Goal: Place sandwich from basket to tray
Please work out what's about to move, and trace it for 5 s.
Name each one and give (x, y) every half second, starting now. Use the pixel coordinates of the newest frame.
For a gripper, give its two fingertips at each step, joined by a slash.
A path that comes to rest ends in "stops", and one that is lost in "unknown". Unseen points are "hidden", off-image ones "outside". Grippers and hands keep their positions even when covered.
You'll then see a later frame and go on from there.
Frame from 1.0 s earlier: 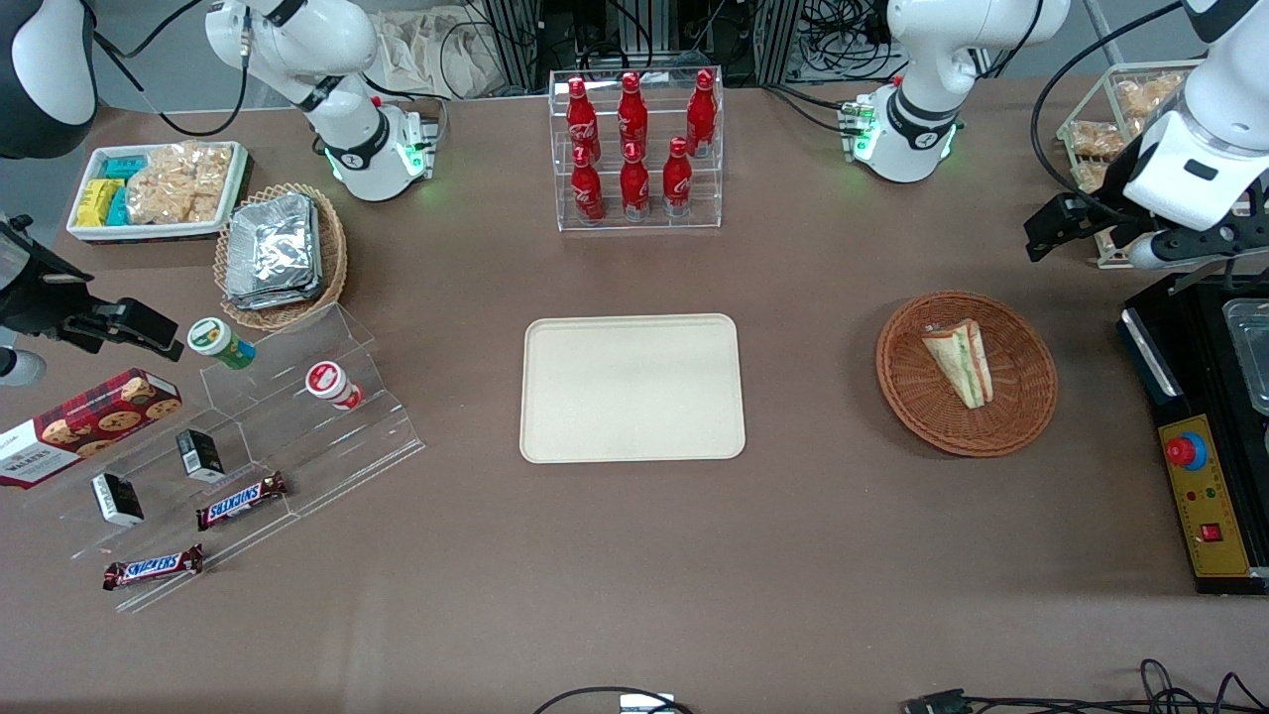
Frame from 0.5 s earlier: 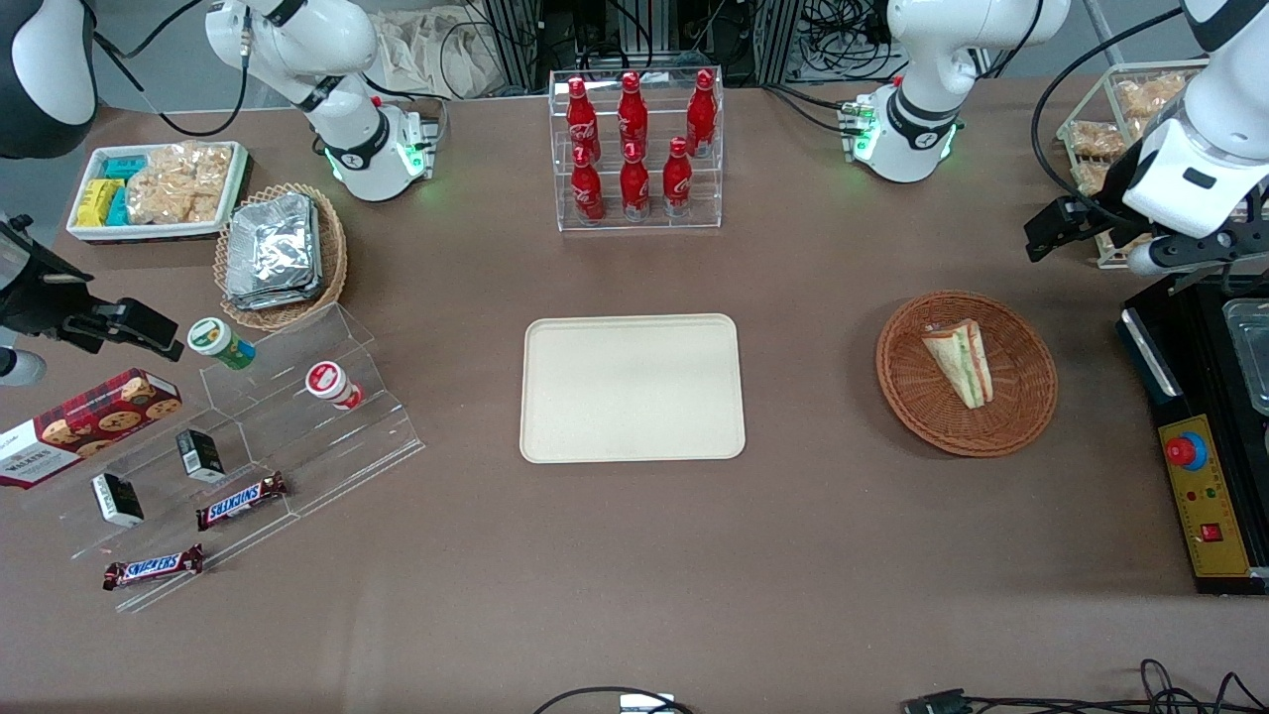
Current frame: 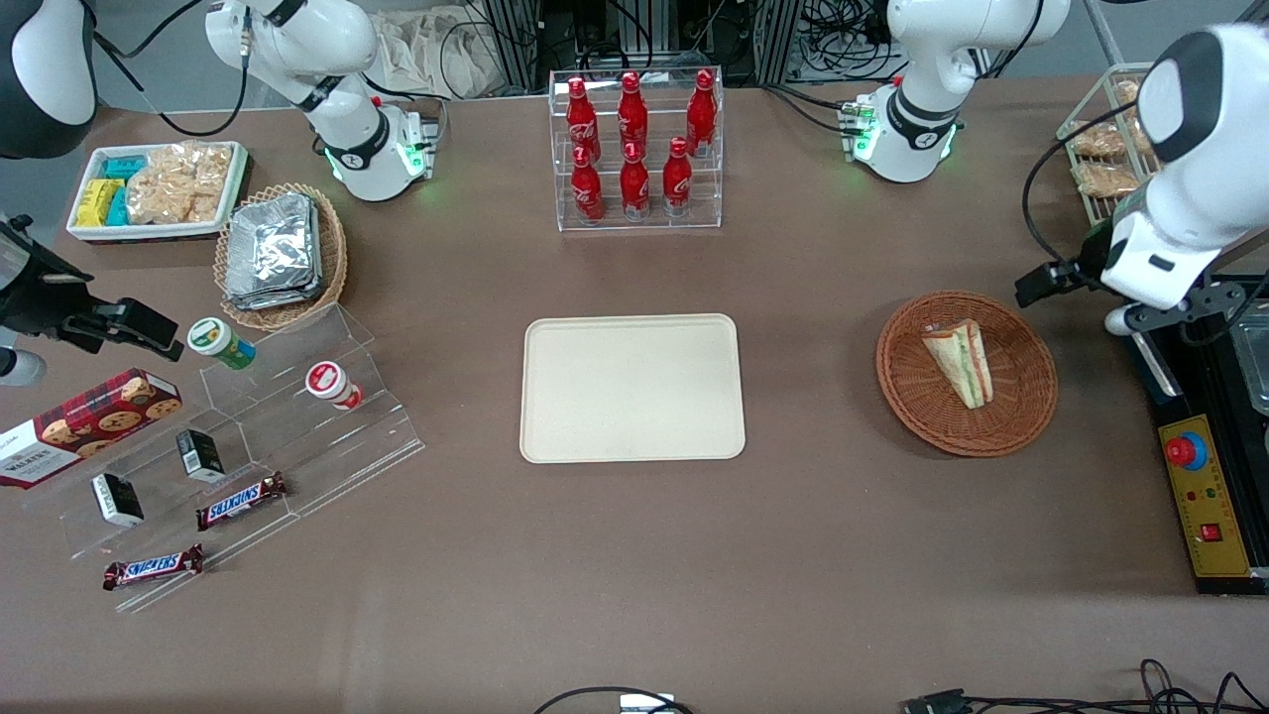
wrapped triangular sandwich: (962, 361) (962, 361) (962, 361) (962, 361) (958, 363) (962, 355) (980, 323) (1027, 276) hidden hidden hidden
gripper: (1023, 301)/(1086, 284) (983, 350)/(1037, 334) (954, 376)/(1002, 358) (944, 376)/(989, 359) (952, 373)/(971, 365) (956, 369)/(967, 365) (976, 332)/(987, 328) (1021, 279)/(1032, 276) (842, 282)/(854, 281) (727, 352)/(737, 351) (701, 395)/(710, 394)

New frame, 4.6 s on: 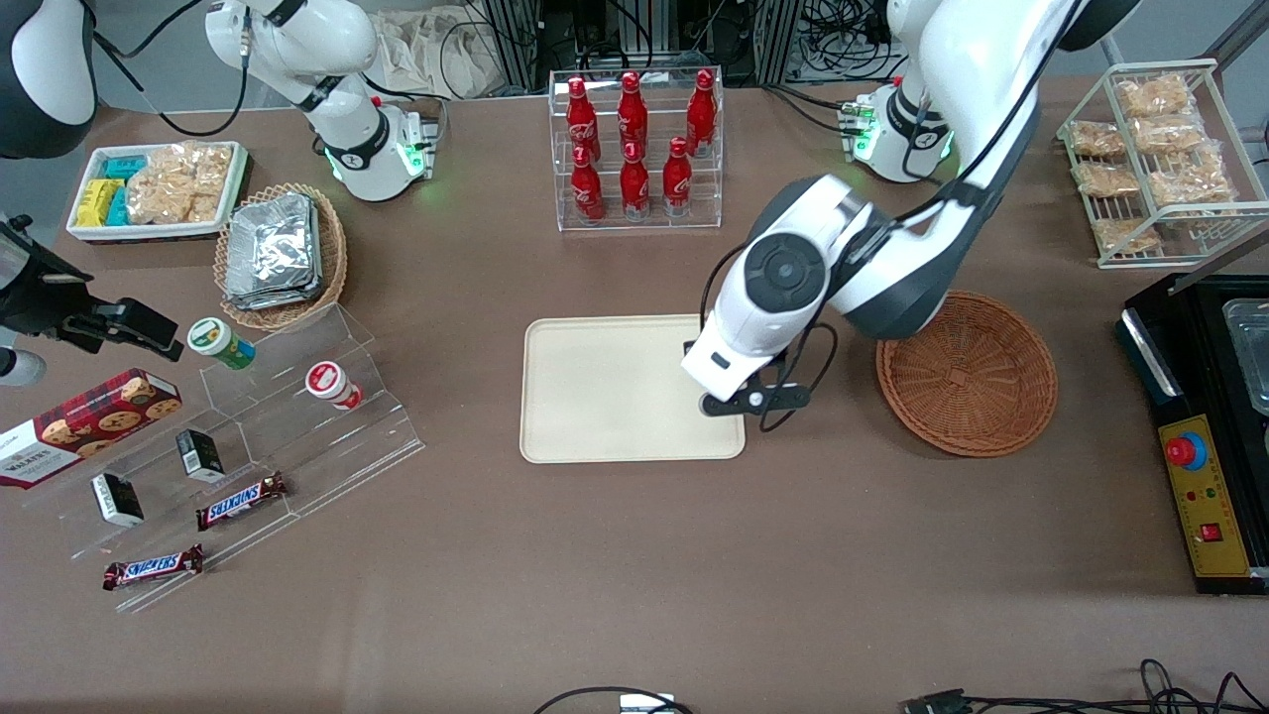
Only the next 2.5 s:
gripper: (721, 365)/(731, 364) (698, 399)/(707, 398) (691, 398)/(700, 398) (678, 400)/(719, 397) (673, 402)/(727, 395) (737, 365)/(800, 346)

